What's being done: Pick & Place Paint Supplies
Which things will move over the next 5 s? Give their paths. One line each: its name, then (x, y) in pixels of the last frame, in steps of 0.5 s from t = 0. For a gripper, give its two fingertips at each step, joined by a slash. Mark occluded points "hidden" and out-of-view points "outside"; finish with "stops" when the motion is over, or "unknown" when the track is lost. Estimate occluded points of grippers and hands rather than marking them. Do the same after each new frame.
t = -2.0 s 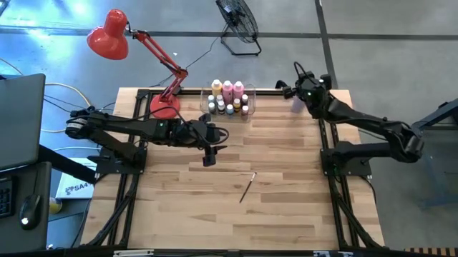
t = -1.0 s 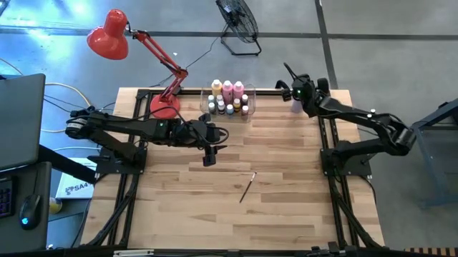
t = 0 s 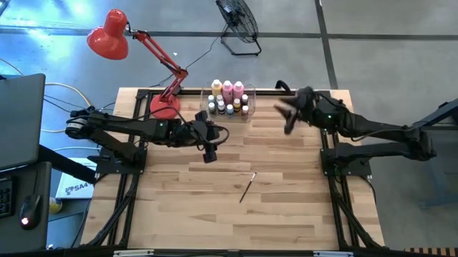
robot's left gripper: (223, 129)/(225, 140) (224, 132)/(226, 142) (228, 137)/(231, 147) (228, 145)/(229, 150) (235, 161)/(235, 162) (246, 176)/(246, 177) (254, 187)/(254, 187) (250, 189)/(250, 189) (249, 193)/(249, 193) (248, 186)/(248, 186) (248, 170)/(248, 170)
robot's right gripper: (275, 103)/(279, 98) (270, 148)/(268, 141) (267, 160)/(266, 159) (271, 154)/(271, 154) (277, 152)/(277, 152) stops

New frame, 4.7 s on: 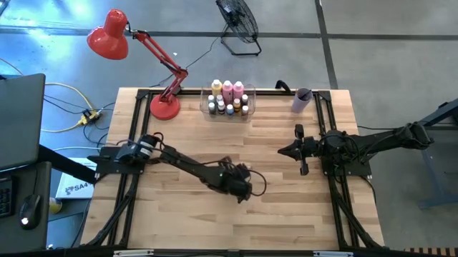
robot's left gripper: (242, 175)/(242, 175) (235, 156)/(235, 156) (209, 140)/(209, 140) (219, 142)/(219, 142) (220, 143)/(220, 143) (222, 139)/(224, 145) (221, 146)/(223, 153) (220, 145)/(222, 152) (220, 148)/(221, 152) (221, 150)/(221, 150) (224, 148)/(224, 149)

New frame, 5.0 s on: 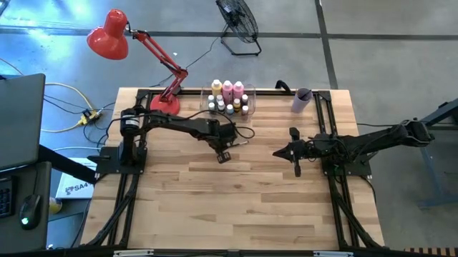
thin black paintbrush: (234, 146) (235, 147) (235, 148) (235, 148) (235, 148) (235, 148) (235, 148) (235, 148) (236, 146) (240, 133) (251, 122)
robot's left gripper: (224, 148)/(224, 149) (226, 147)/(226, 147) (243, 143)/(244, 146) (246, 138)/(248, 144) (251, 138)/(252, 144) (250, 140)/(251, 146) (247, 141)/(249, 146) (249, 147)/(249, 147) (250, 142)/(250, 142) (257, 130)/(257, 130) (265, 107)/(265, 107)

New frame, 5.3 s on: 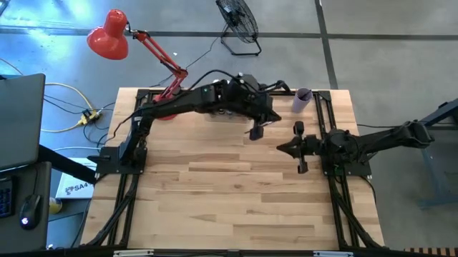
thin black paintbrush: (261, 126) (270, 133) (275, 137) (274, 137) (274, 137) (273, 138) (272, 138) (269, 139) (262, 140) (274, 122) (287, 108)
robot's left gripper: (280, 118)/(280, 118) (283, 132)/(283, 132) (284, 134)/(284, 134) (284, 134)/(284, 134) (283, 134)/(283, 134) (283, 135)/(283, 135) (281, 135)/(281, 135) (283, 129)/(282, 137) (276, 117)/(275, 128) (252, 106)/(253, 117) (236, 104)/(238, 114)
robot's right gripper: (277, 148)/(277, 148) (276, 140)/(276, 140) (273, 144)/(273, 135) (268, 145)/(267, 135) (266, 140)/(266, 135) (265, 141)/(265, 140) (265, 141)/(265, 141) (264, 142)/(264, 141) (263, 140)/(263, 140) (268, 121)/(268, 121) (284, 104)/(284, 104)

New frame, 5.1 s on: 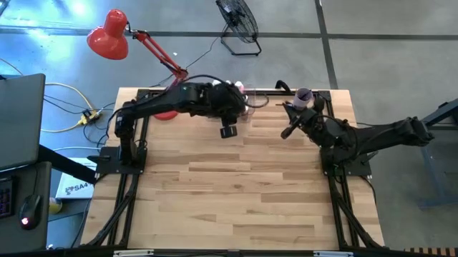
thin black paintbrush: (290, 106) (299, 101) hidden hidden hidden hidden hidden hidden (303, 99) stops
robot's left gripper: (237, 107)/(238, 115) (231, 120)/(231, 121) (213, 127)/(213, 127) (208, 134)/(208, 134) (208, 139)/(208, 139) (208, 139)/(208, 139) (208, 139)/(208, 139) (209, 135)/(209, 135) (207, 137)/(207, 137) (208, 137)/(208, 137) (212, 135)/(212, 135)
robot's right gripper: (284, 103)/(284, 103) (291, 96)/(292, 96) (303, 84)/(304, 84) (304, 82)/(304, 82) (304, 85)/(305, 85) (301, 87)/(303, 87) (300, 86)/(307, 85) (298, 83)/(305, 82) (277, 110)/(280, 104) (271, 129)/(272, 123) (267, 132)/(267, 132)

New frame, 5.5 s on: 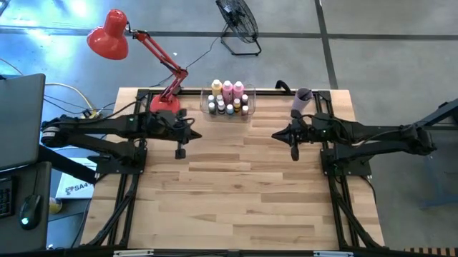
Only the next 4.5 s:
robot's left gripper: (203, 136)/(203, 136) (181, 133)/(181, 133) (166, 133)/(166, 133) (166, 128)/(166, 128) (170, 129)/(170, 129) stops
robot's right gripper: (271, 136)/(271, 136) (279, 130)/(279, 130) (293, 126)/(293, 126) (303, 125)/(303, 125) (315, 120)/(315, 120) (322, 112)/(322, 112) (297, 132)/(297, 132) (289, 140)/(289, 140) stops

